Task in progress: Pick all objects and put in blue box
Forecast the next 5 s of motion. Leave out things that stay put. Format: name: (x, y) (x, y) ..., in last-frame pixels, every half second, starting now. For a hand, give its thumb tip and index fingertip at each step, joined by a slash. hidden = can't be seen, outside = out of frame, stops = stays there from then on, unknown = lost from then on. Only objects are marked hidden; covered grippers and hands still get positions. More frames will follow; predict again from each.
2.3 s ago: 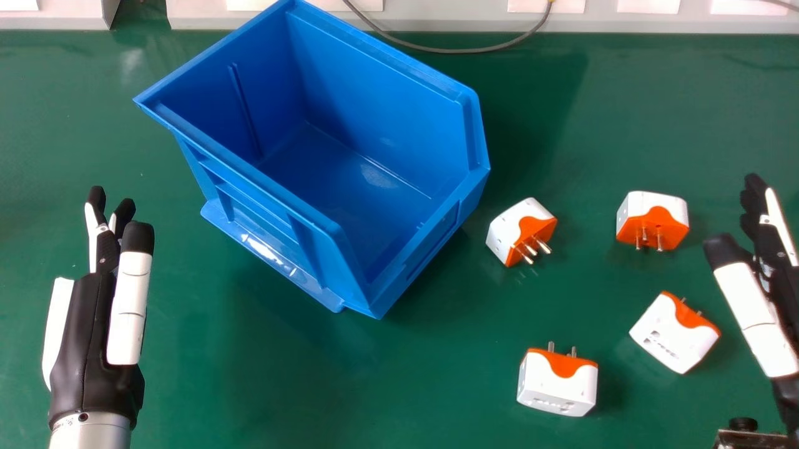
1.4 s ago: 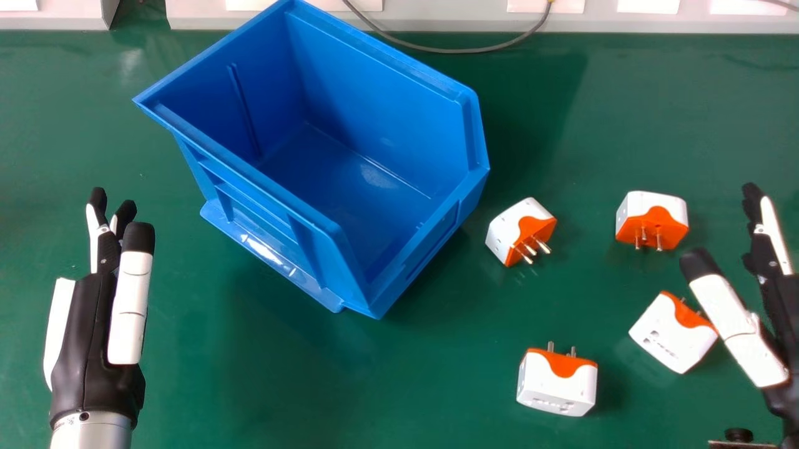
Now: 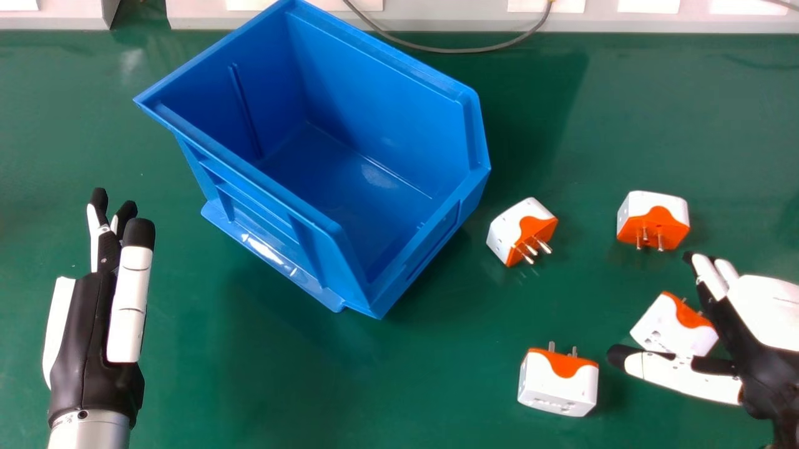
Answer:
white and orange plug adapter: (675, 332) (675, 332) (675, 332) (675, 332) (675, 329) (677, 333) (685, 326) (693, 320) (691, 323) (659, 291) (561, 214)
left robot hand: (141, 224)/(100, 192) (136, 228)/(94, 195) (132, 230)/(90, 196) (129, 231)/(87, 198) (127, 229)/(86, 196) (124, 228)/(82, 195) (122, 227)/(82, 194) (119, 225)/(81, 194) (120, 223)/(82, 192) (122, 223)/(85, 193) (125, 219)/(88, 191)
right robot hand: (613, 355)/(688, 257) (628, 372)/(685, 267) (652, 382)/(694, 283) (664, 369)/(703, 293) (653, 360)/(689, 294) (654, 360)/(684, 294) (676, 359)/(688, 288) (698, 357)/(692, 281) (700, 364)/(692, 284) (662, 335)/(655, 254) (565, 257)/(548, 175)

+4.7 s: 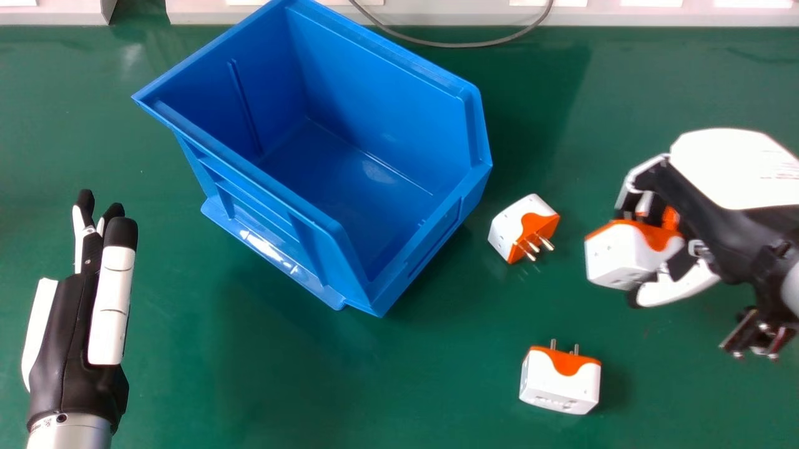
white and orange plug adapter: (632, 253) (514, 187) (422, 153) (386, 165) (350, 177) (335, 171) (343, 173) stops
left robot hand: (122, 223)/(86, 195) (126, 216)/(89, 188) (134, 211)/(95, 183) (136, 211)/(95, 183) (138, 211)/(96, 183) (139, 210)/(96, 181) (141, 206)/(97, 177) (139, 201)/(96, 175) (141, 205)/(100, 180) stops
right robot hand: (632, 298)/(621, 217) (521, 229)/(499, 147) (431, 193)/(409, 118) (400, 204)/(373, 133) (368, 214)/(337, 147) (353, 215)/(326, 138) (320, 196)/(288, 61) (356, 172)/(325, 14) (481, 267)/(492, 105) (517, 344)/(547, 208) (531, 385)/(563, 260)

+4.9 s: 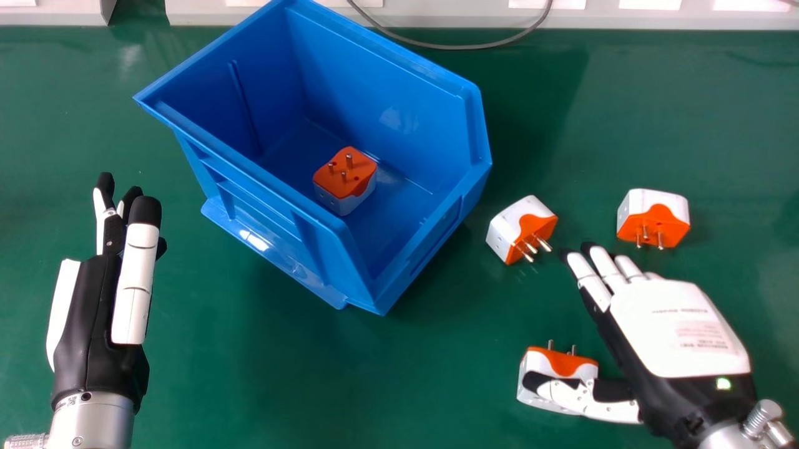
white and orange plug adapter: (558, 382) (558, 382) (558, 382) (555, 380) (547, 364) (549, 356) (553, 354) (556, 328) (494, 208) (388, 130) (332, 130)
left robot hand: (146, 202)/(105, 177) (145, 198)/(104, 175) (145, 195)/(105, 171) (145, 193)/(107, 169) (146, 190)/(108, 168) (145, 186)/(107, 165) (145, 182)/(106, 160) (145, 179)/(106, 157) (146, 178)/(106, 156) stops
right robot hand: (527, 379)/(562, 253) (546, 409)/(568, 286) (548, 416)/(556, 301) (547, 418)/(548, 310) (535, 397)/(548, 308) (546, 389)/(547, 318) (560, 389)/(546, 320) (561, 370)/(550, 287) (511, 250)/(489, 159) (404, 172)/(381, 84) (351, 168)/(326, 95)

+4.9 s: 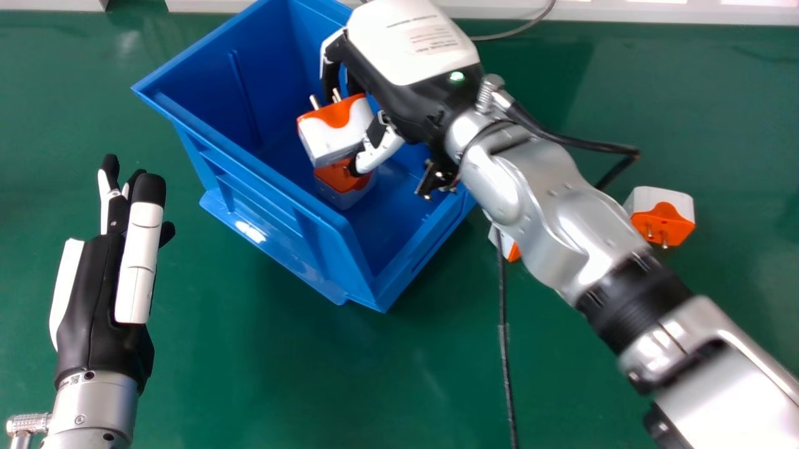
white and orange plug adapter: (343, 180) (343, 180) (350, 174) (358, 169) (363, 165) stops
white and orange plug adapter: (336, 130) (317, 133) (303, 145) (289, 157) (278, 166) stops
left robot hand: (151, 180)/(111, 158) (154, 177)/(112, 157) (155, 178)/(114, 158) (157, 180)/(115, 160) (161, 178)/(120, 156) (154, 188)/(111, 166) (156, 192)/(111, 168) (154, 188)/(109, 165) (146, 191)/(100, 167) (139, 197)/(94, 172) (134, 198)/(87, 171)
right robot hand: (355, 167)/(330, 95) (337, 171)/(313, 97) (352, 169)/(345, 63) (367, 166)/(377, 28) (412, 168)/(437, 0) (588, 217)/(645, 54) (634, 259)/(668, 140) (634, 272)/(637, 168) (638, 271)/(630, 175) (643, 261)/(640, 167) (638, 262)/(635, 170)

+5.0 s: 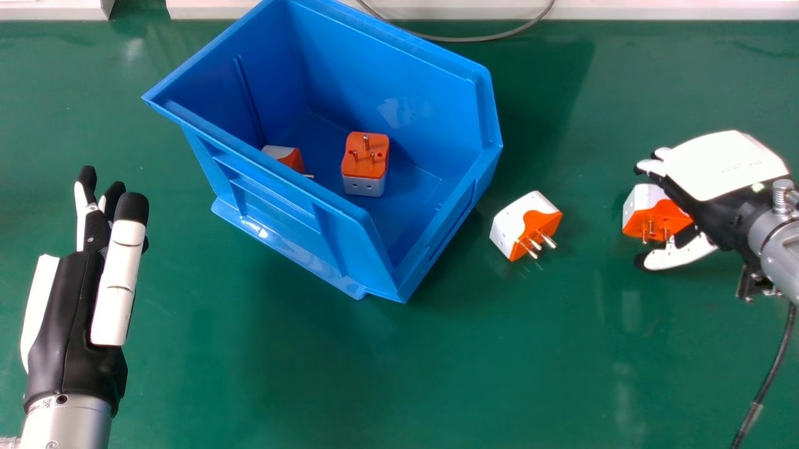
white and orange plug adapter: (654, 220) (656, 222) (659, 224) (647, 201) (534, 117) (396, 102) (355, 121) (355, 158) (349, 177) (342, 191) (334, 204)
left robot hand: (134, 198)/(87, 171) (132, 195)/(85, 167) (131, 192)/(84, 163) (134, 189)/(87, 161) (140, 183)/(91, 155) (154, 181)/(103, 154) (163, 181)/(109, 153) (169, 184)/(111, 155) (168, 183)/(111, 155) stops
right robot hand: (638, 262)/(635, 170) (653, 268)/(643, 184) (667, 272)/(651, 194) (651, 251)/(638, 168) (537, 178)/(518, 80) (412, 160)/(380, 66) (372, 174)/(341, 88) (376, 204)/(343, 128) (414, 214)/(380, 115) (459, 219)/(424, 87) (504, 224)/(468, 59)

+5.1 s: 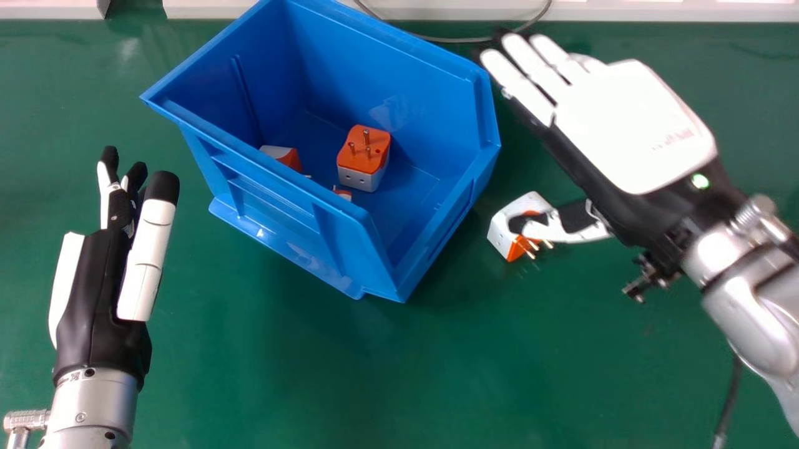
white and orange plug adapter: (522, 231) (522, 231) (522, 231) (522, 231) (522, 231) (518, 230) (513, 228) (515, 238) (518, 238) (525, 237) (536, 246)
right robot hand: (513, 224)/(477, 54) (544, 262)/(528, 114) (552, 274)/(521, 149) (552, 282)/(516, 178) (552, 281)/(515, 189) (545, 278)/(510, 186) (537, 275)/(505, 180) (544, 277)/(511, 200) (548, 278)/(518, 204) (555, 279)/(528, 203) (567, 283)/(538, 206)

